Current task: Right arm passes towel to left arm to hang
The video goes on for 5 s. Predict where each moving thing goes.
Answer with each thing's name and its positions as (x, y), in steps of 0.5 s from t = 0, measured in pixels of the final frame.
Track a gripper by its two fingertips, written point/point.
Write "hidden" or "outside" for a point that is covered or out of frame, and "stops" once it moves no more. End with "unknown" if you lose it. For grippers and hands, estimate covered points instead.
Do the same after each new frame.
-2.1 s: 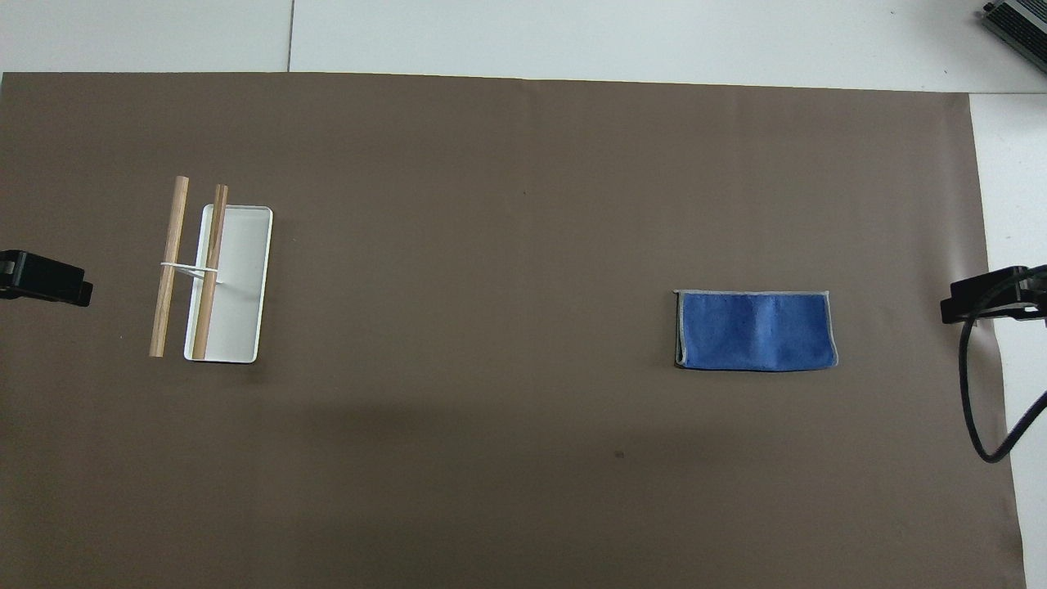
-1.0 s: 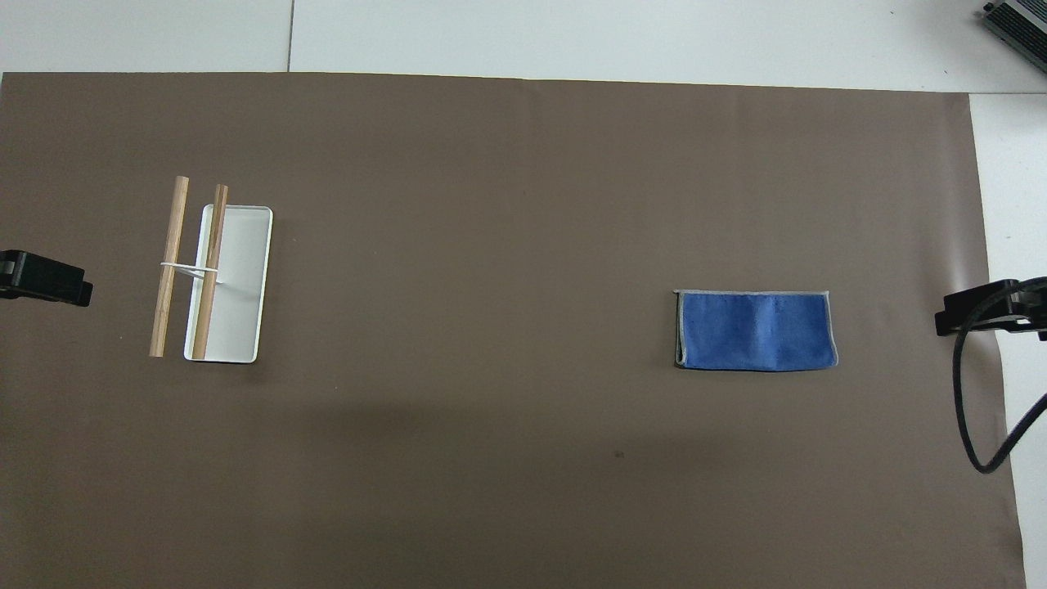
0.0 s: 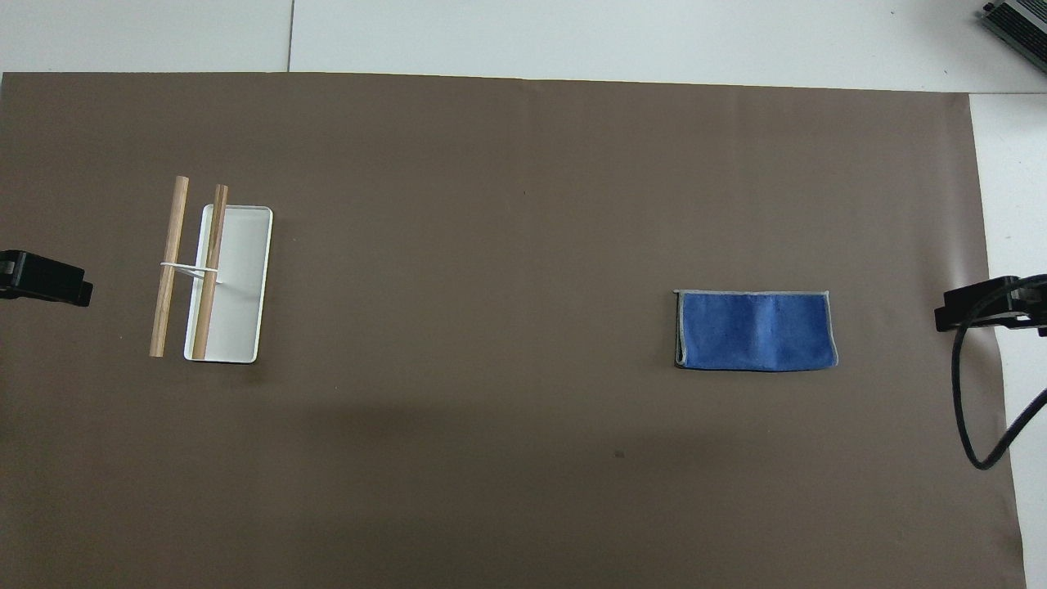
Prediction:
blue towel: (756, 330) (756, 330) (756, 330) (756, 330) (756, 330) (756, 330) (756, 330) (756, 330) (755, 329) (741, 304) (704, 268)
robot's right gripper: (1041, 325)/(945, 320) (1041, 322)/(945, 317) (1032, 310)/(937, 306) (939, 287)/(855, 288) (824, 300)/(756, 302) (785, 319)/(726, 320) (782, 315)/(726, 318) (775, 319)/(726, 322) (754, 320)/(740, 321) (750, 292)/(747, 293) (709, 249)/(707, 249)

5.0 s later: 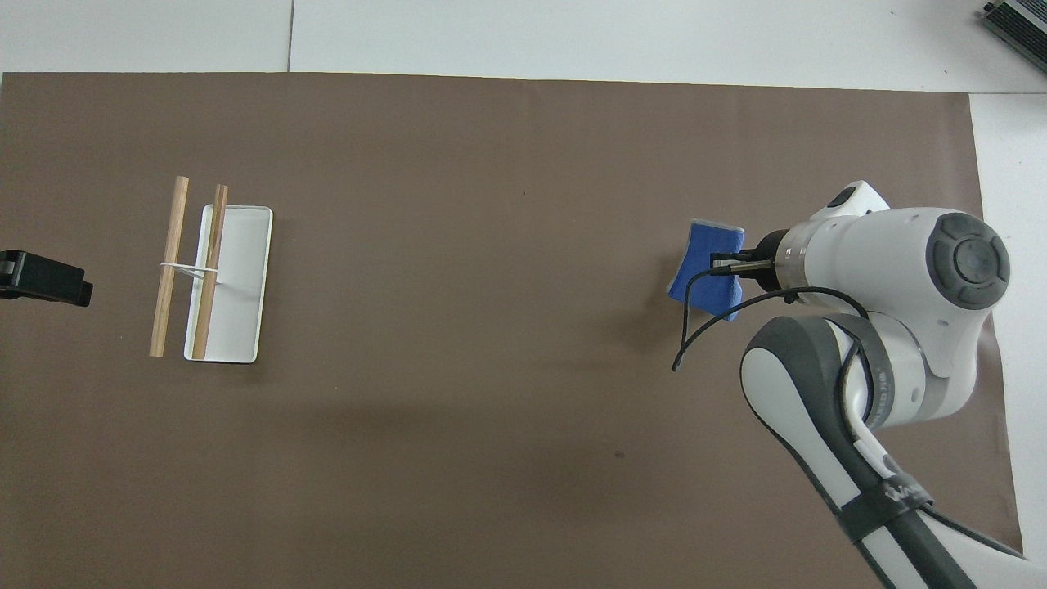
blue towel: (708, 270) (642, 232) (550, 232) (494, 240) (496, 247) (497, 249) (497, 249) (501, 249) (500, 248) (494, 265) (418, 251)
robot's left gripper: (79, 293)/outside (132, 295)/(38, 288) (302, 285)/(227, 308) (378, 235)/(324, 289) (462, 237)/(425, 304) (474, 226)/(453, 297) (474, 211)/(458, 275) (472, 234)/(470, 240) (467, 231)/(466, 233) (460, 227)/(460, 229) (397, 197)/(397, 199)
robot's right gripper: (714, 252)/(711, 252) (635, 226)/(633, 225) (553, 227)/(552, 225) (518, 235)/(517, 233) (520, 242)/(519, 240) (521, 243)/(519, 241) (521, 243)/(519, 241) (521, 243)/(519, 241) (529, 244)/(520, 233) (670, 232)/(626, 205) (827, 234)/(760, 229)

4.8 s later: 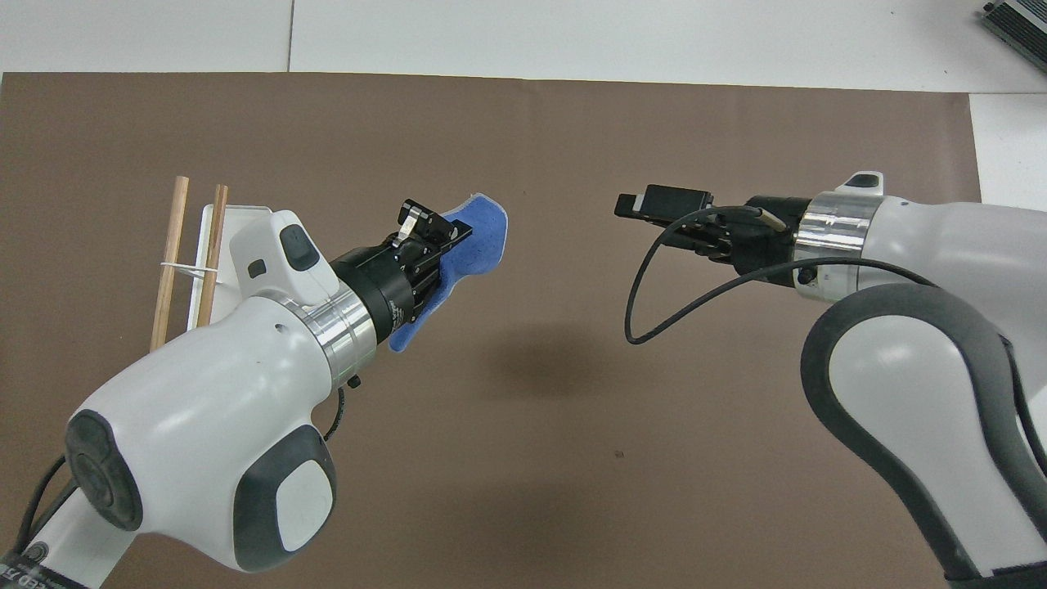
blue towel: (450, 265) (386, 236) (327, 241) (291, 245) (217, 237) (195, 240) (184, 245) (180, 250) stops
robot's left gripper: (434, 213)/(434, 215) (364, 193)/(364, 194) (299, 191)/(299, 193) (235, 196)/(236, 197) (173, 193)/(173, 195) (130, 195)/(131, 196) (108, 206)/(109, 207) (94, 218)/(95, 220) (91, 223)/(92, 225) (79, 222)/(87, 233) (58, 210)/(96, 262)
robot's right gripper: (771, 227)/(713, 213) (866, 238)/(795, 235) (949, 251)/(864, 248) outside/(985, 266) outside/(962, 268) (1043, 292)/(952, 279) (1030, 291)/(938, 283) (1019, 298)/(929, 292) stops

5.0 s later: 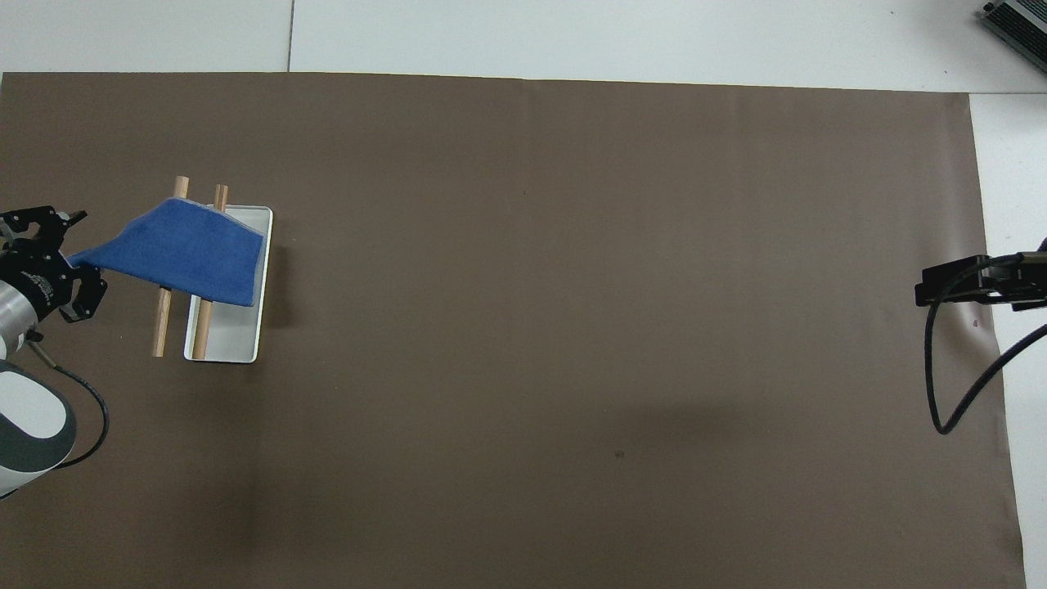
blue towel: (180, 252) (208, 252) stops
robot's left gripper: (53, 211)/(93, 265) (29, 205)/(75, 267) (49, 173)/(73, 247) (195, 170)/(176, 238) (208, 209)/(141, 235) (142, 227)/(56, 226) (104, 274)/(12, 262) (91, 305)/outside (88, 307)/outside (92, 298)/outside (93, 295)/outside

